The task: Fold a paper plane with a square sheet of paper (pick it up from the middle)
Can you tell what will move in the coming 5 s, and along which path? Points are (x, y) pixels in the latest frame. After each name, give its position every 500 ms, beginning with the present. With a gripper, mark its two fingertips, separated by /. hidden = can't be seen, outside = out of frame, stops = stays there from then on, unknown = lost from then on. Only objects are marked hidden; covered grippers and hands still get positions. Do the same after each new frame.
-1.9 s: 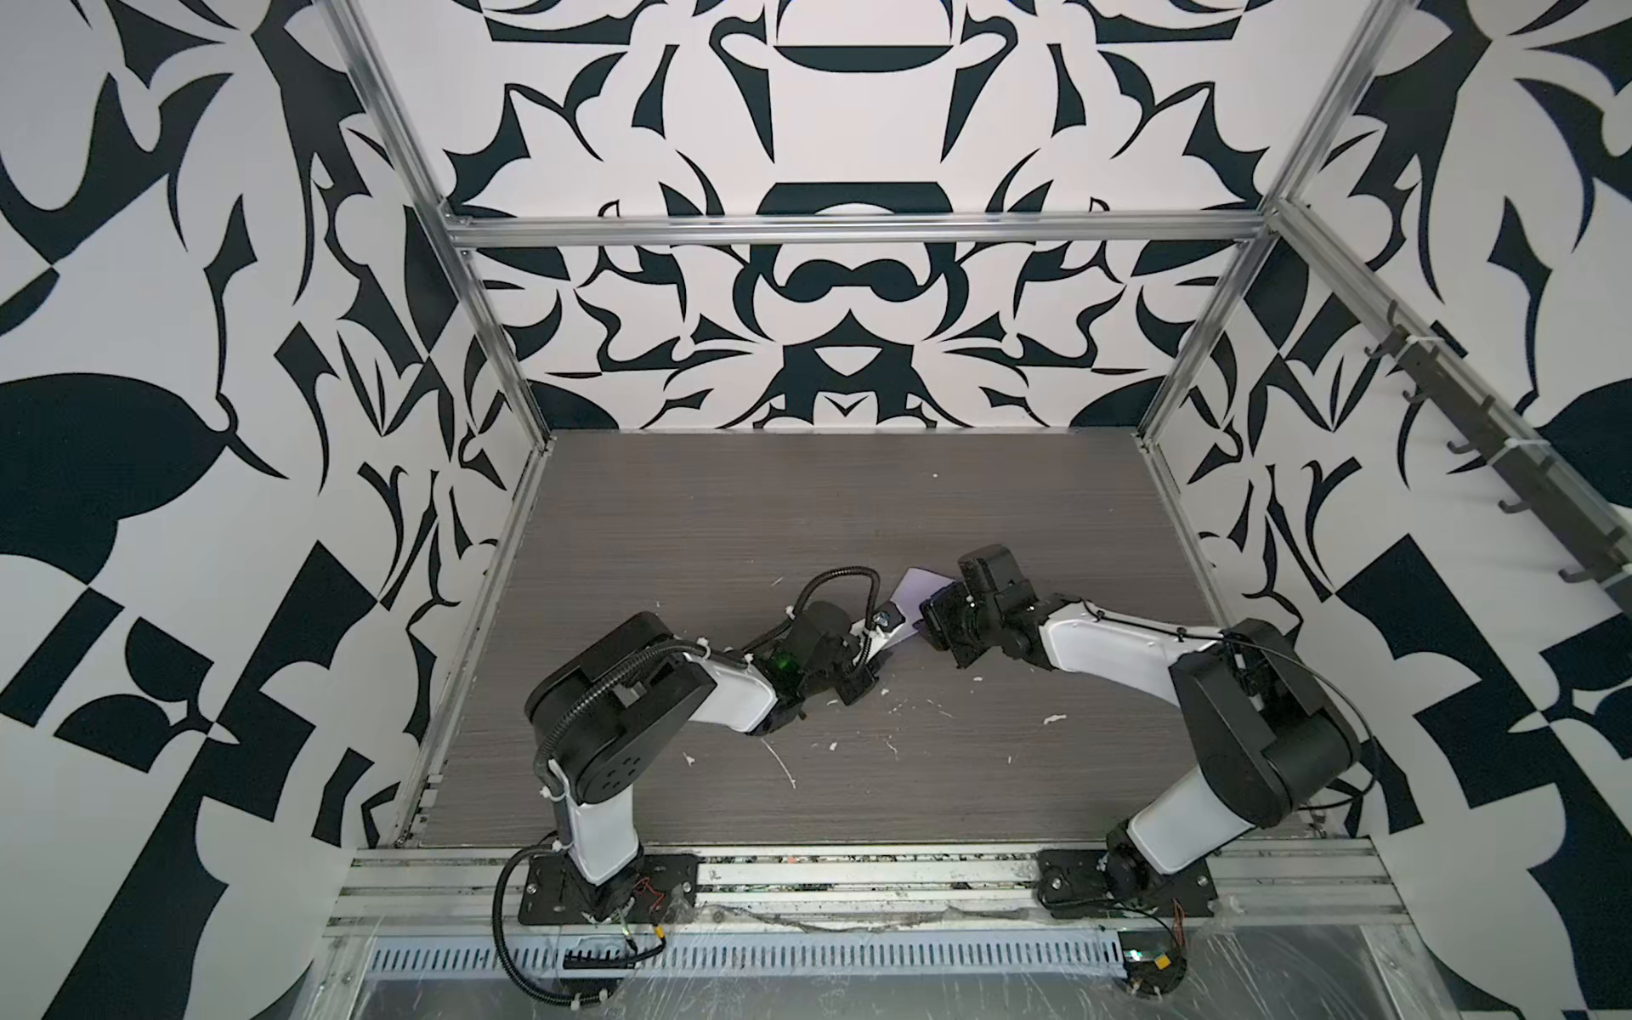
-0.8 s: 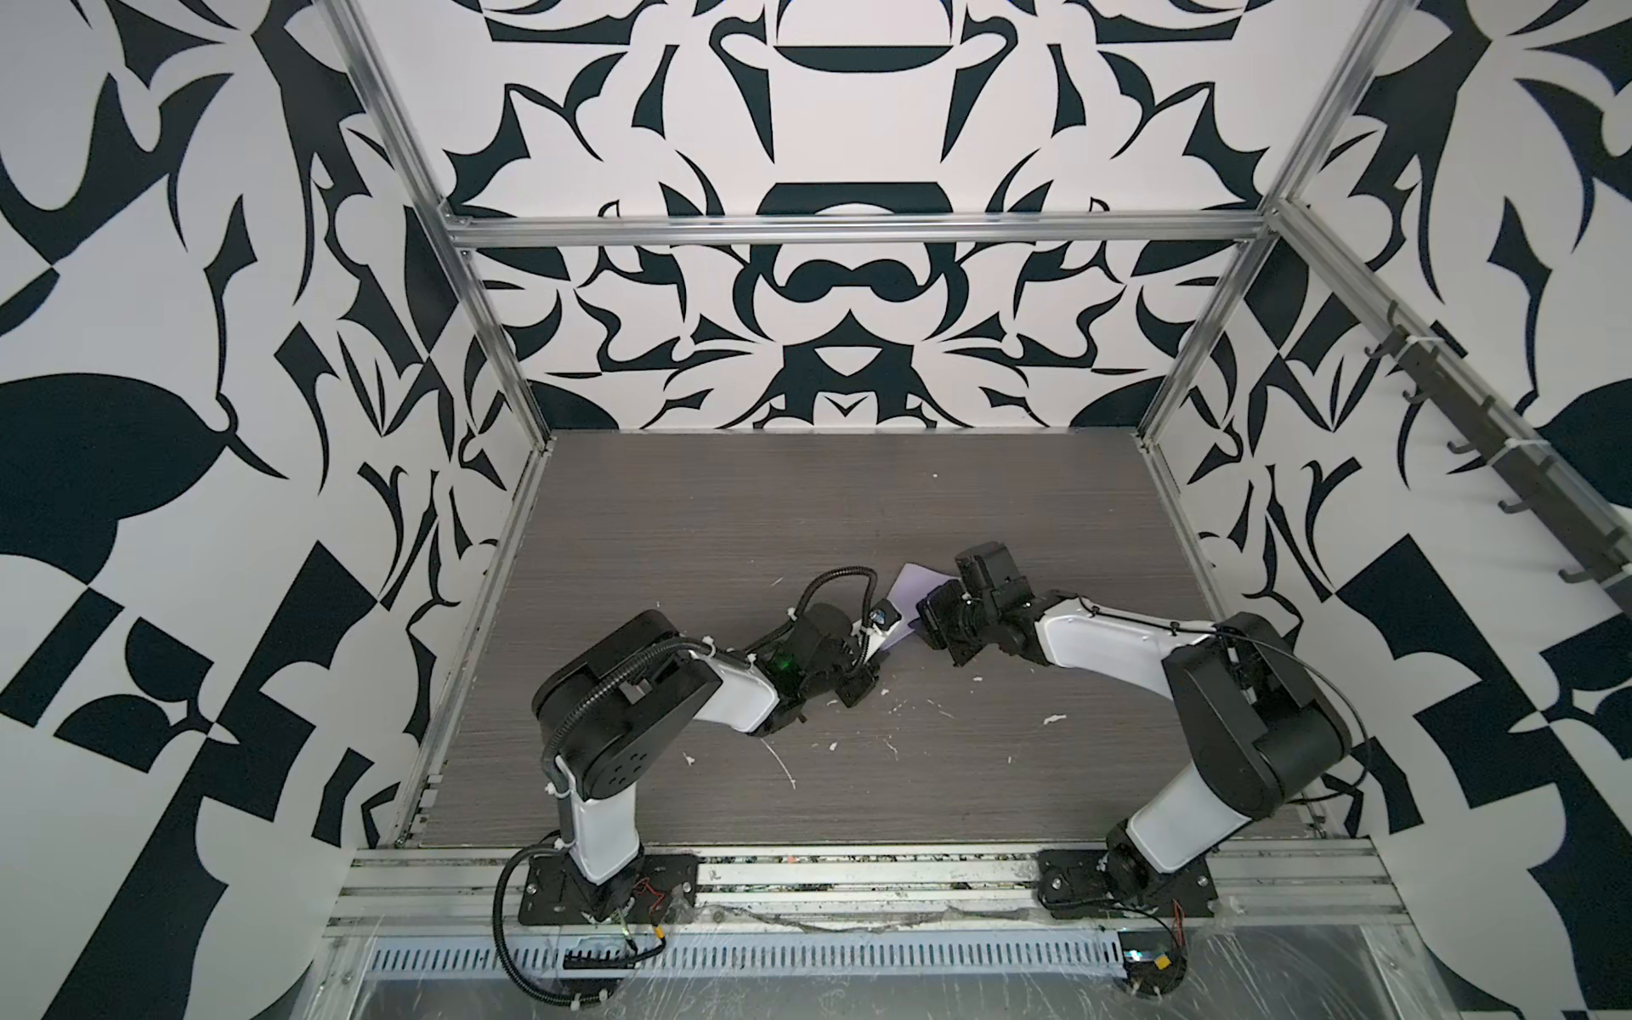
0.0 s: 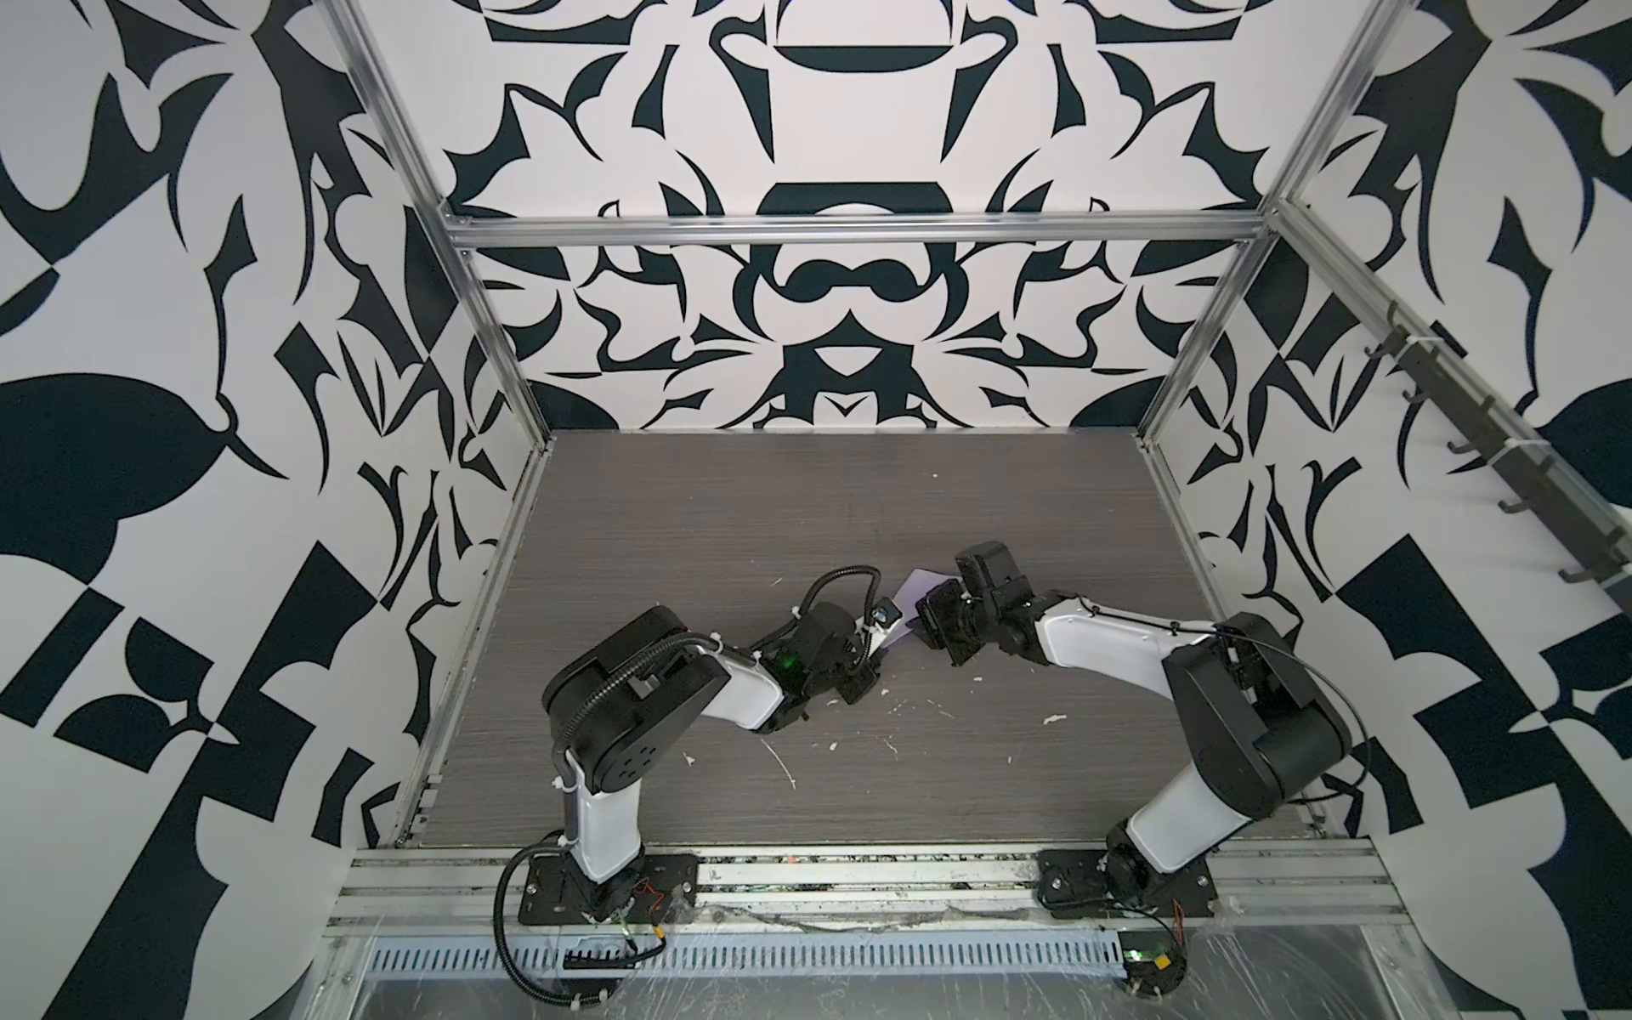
robot's right gripper: (908, 624)/(909, 626) (908, 620)/(911, 625) (943, 583)/(960, 617) (971, 590)/(995, 618) (956, 611)/(984, 627) (922, 648)/(950, 654) (904, 643)/(932, 645) (895, 637)/(927, 640) (887, 628)/(920, 630) stops

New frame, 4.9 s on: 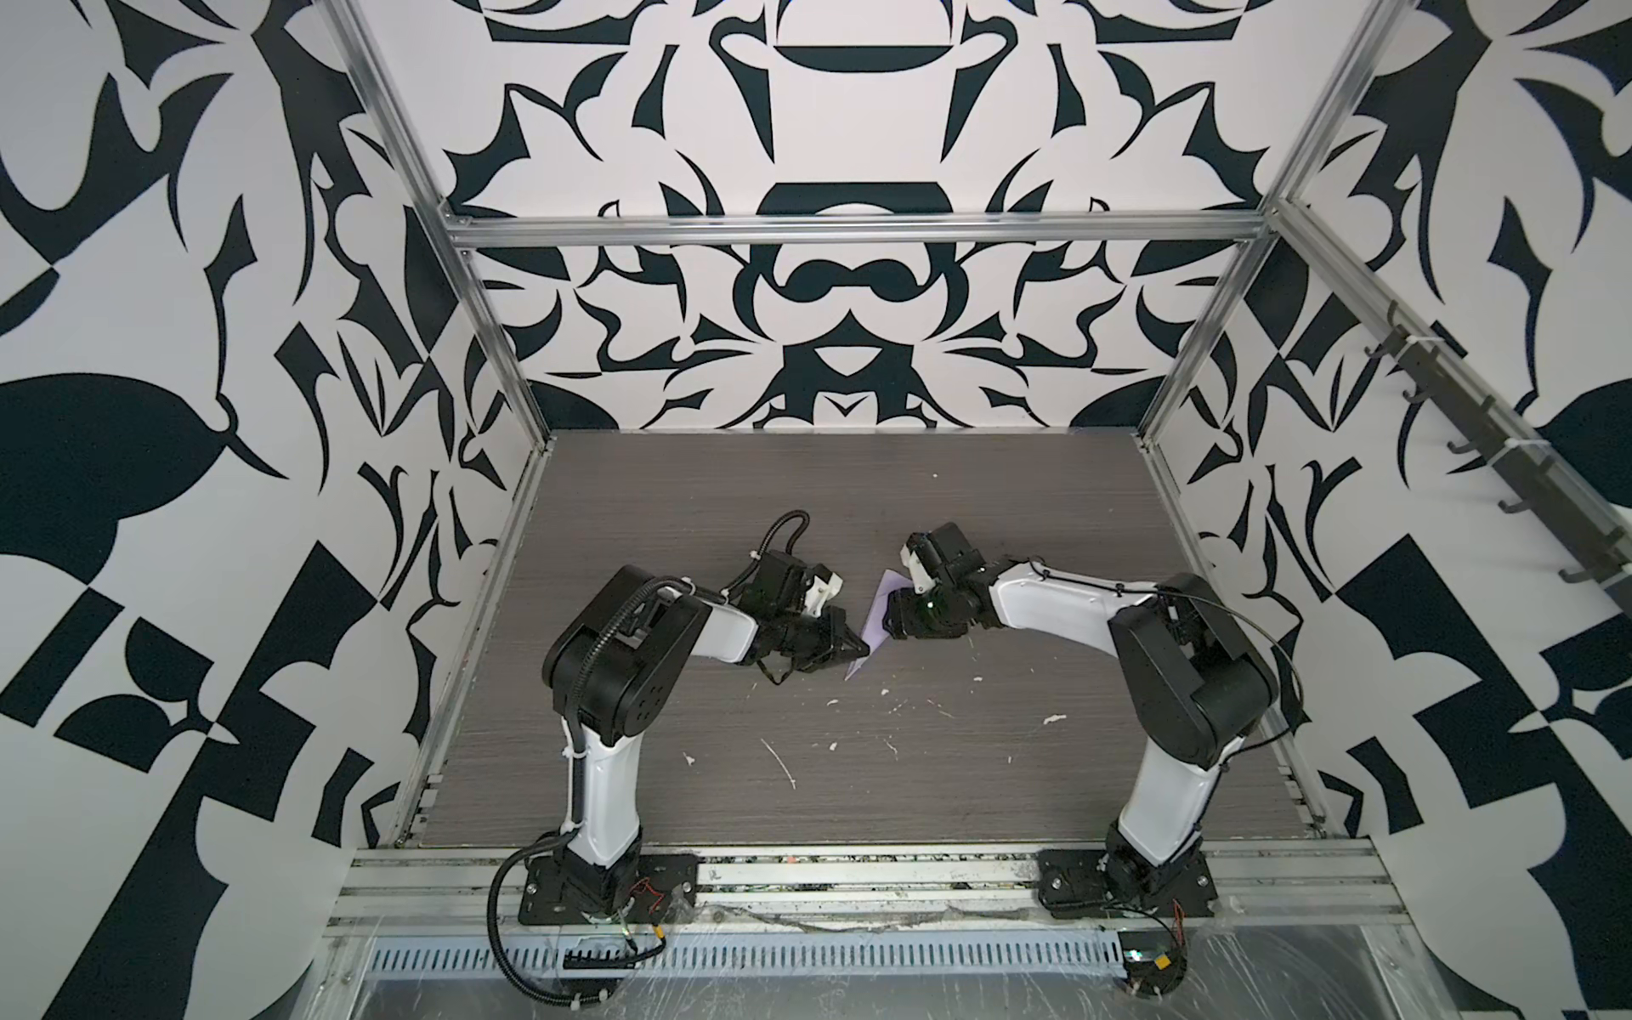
robot's left gripper: (866, 651)/(866, 651) (866, 651)/(866, 651) (861, 650)/(866, 647) (859, 648)/(863, 645) (855, 645)/(861, 642) (837, 628)/(849, 624) (857, 646)/(861, 645) stops

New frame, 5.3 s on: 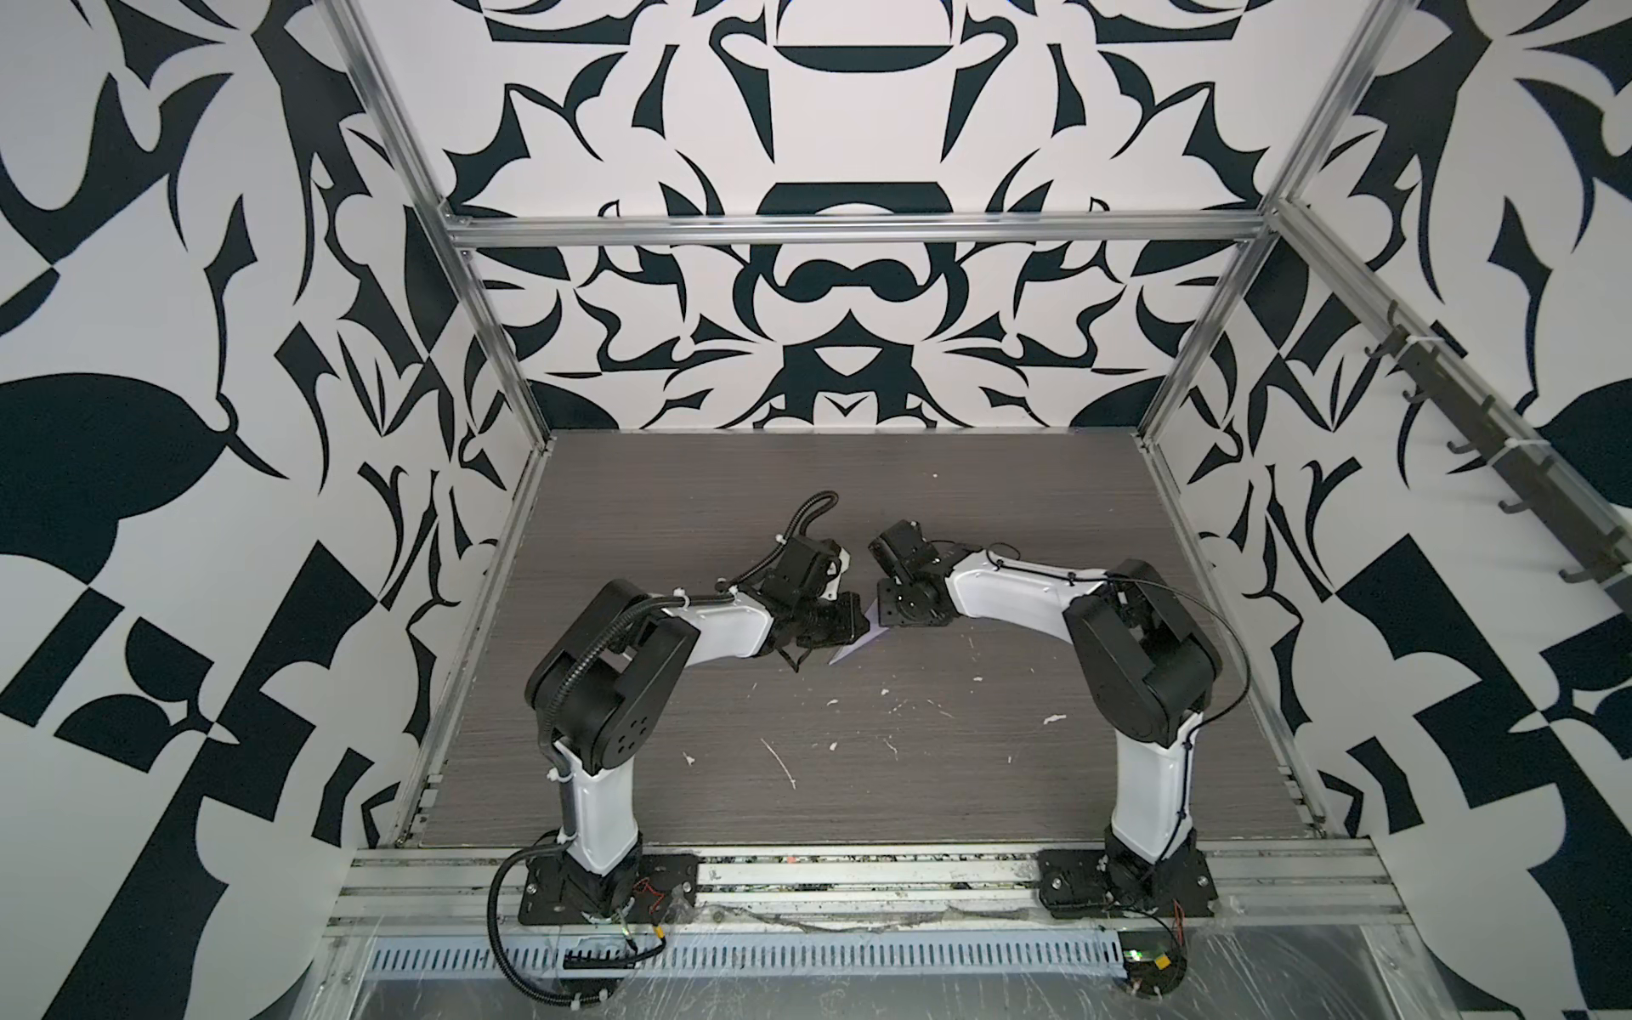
robot's right gripper: (894, 622)/(925, 621) (894, 621)/(925, 620) (894, 620)/(924, 619) (893, 608)/(920, 607) (882, 631)/(886, 631) (876, 625)/(879, 625) (890, 625)/(893, 625) (903, 619)/(906, 619) (922, 618)/(924, 618) (894, 606)/(895, 606) (915, 609)/(915, 609)

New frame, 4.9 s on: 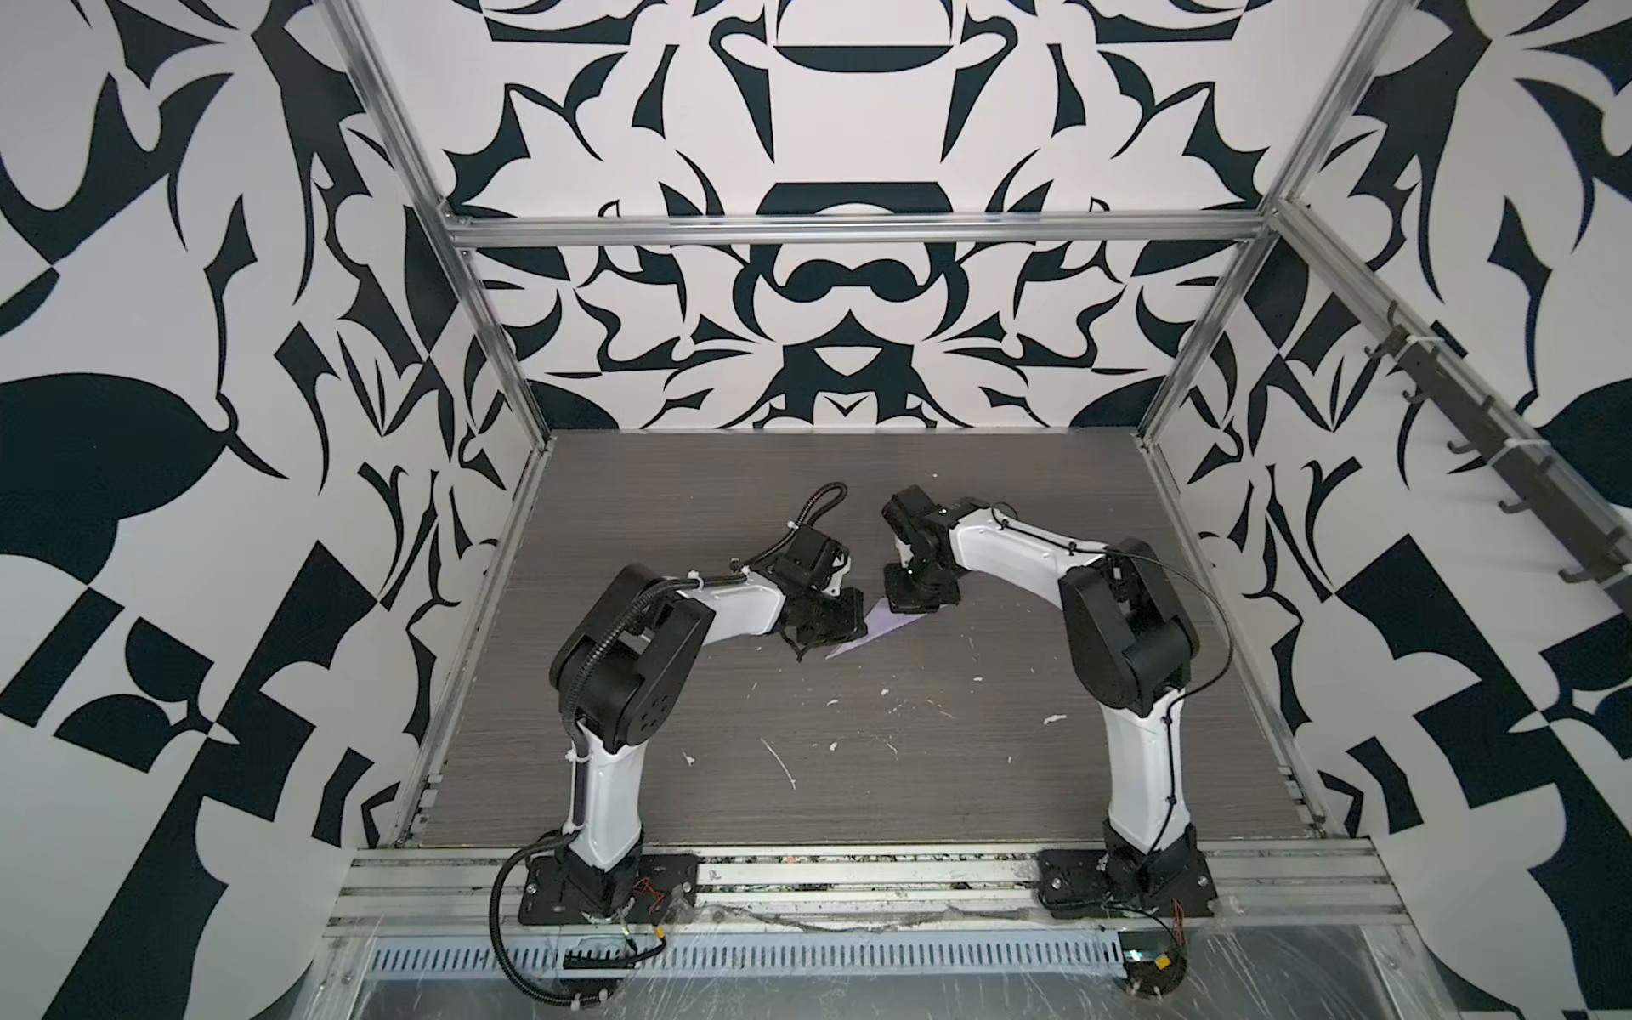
robot's left gripper: (865, 633)/(866, 633) (865, 633)/(866, 633) (866, 633)/(866, 633) (866, 634)/(868, 634) (856, 623)/(866, 620) (840, 648)/(854, 648) (834, 655)/(839, 655) (831, 653)/(834, 653) (851, 627)/(854, 627) (861, 651)/(863, 651) (847, 643)/(849, 643)
robot's right gripper: (907, 609)/(908, 609) (951, 603)/(951, 603) (908, 597)/(908, 597) (889, 622)/(889, 622) stops

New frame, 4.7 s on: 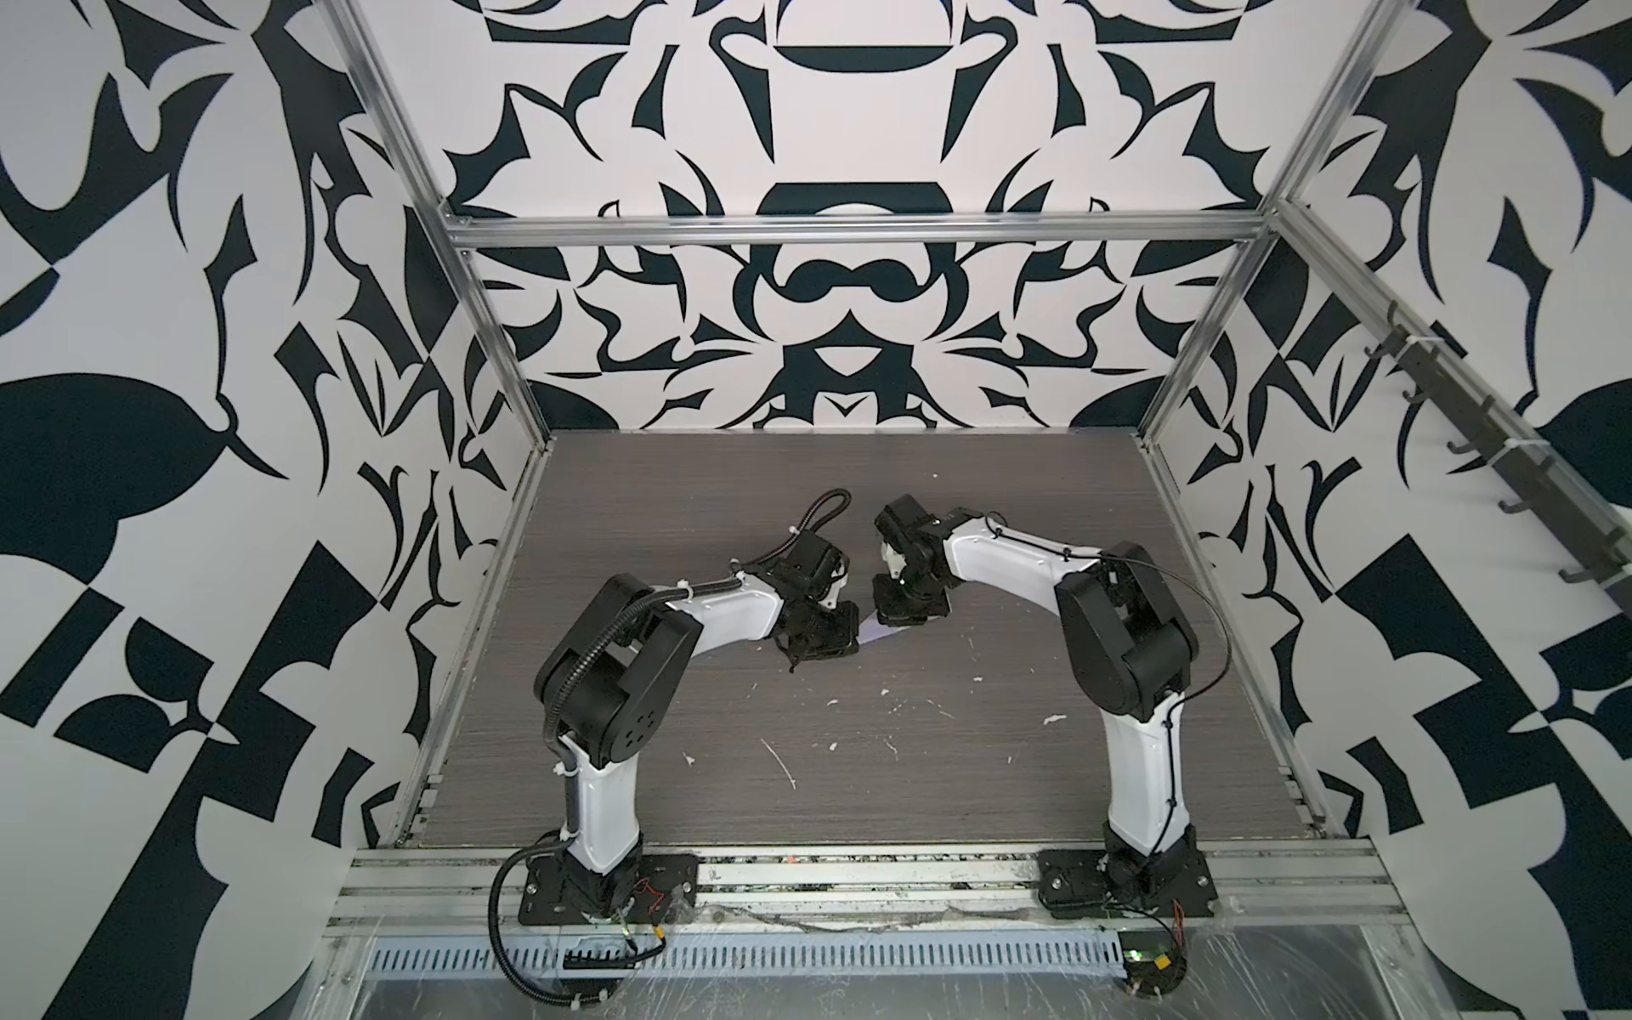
robot's left gripper: (854, 648)/(856, 648) (853, 634)/(855, 634) (853, 630)/(855, 629) (840, 639)/(842, 638) (811, 639)/(814, 638) (853, 622)/(857, 621) (864, 632)/(867, 631) (856, 634)/(858, 633) (835, 639)/(838, 638) (826, 640)/(829, 639) (828, 627)/(832, 626)

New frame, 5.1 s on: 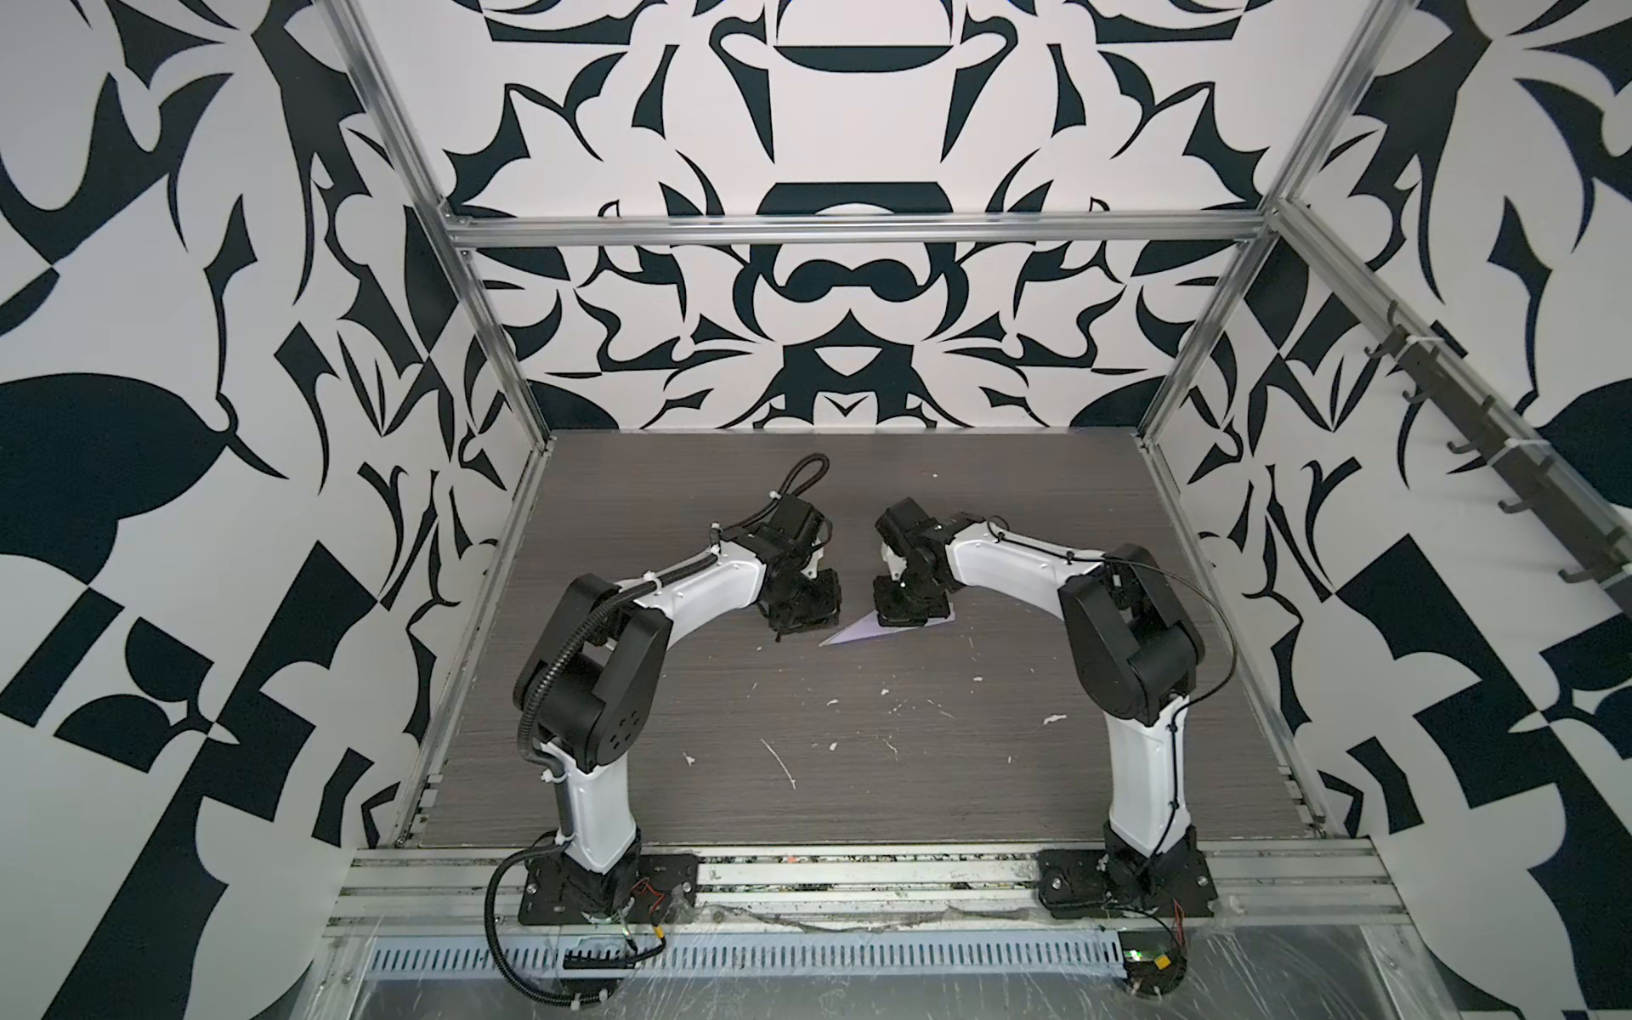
robot's right gripper: (894, 625)/(894, 625) (894, 625)/(894, 625) (894, 626)/(894, 626) (895, 626)/(895, 626) (894, 626)/(894, 626) (894, 626)/(894, 626) (883, 625)/(883, 625) (857, 633)/(857, 633) (850, 637)/(850, 637) (862, 635)/(862, 635) (912, 629)/(912, 629)

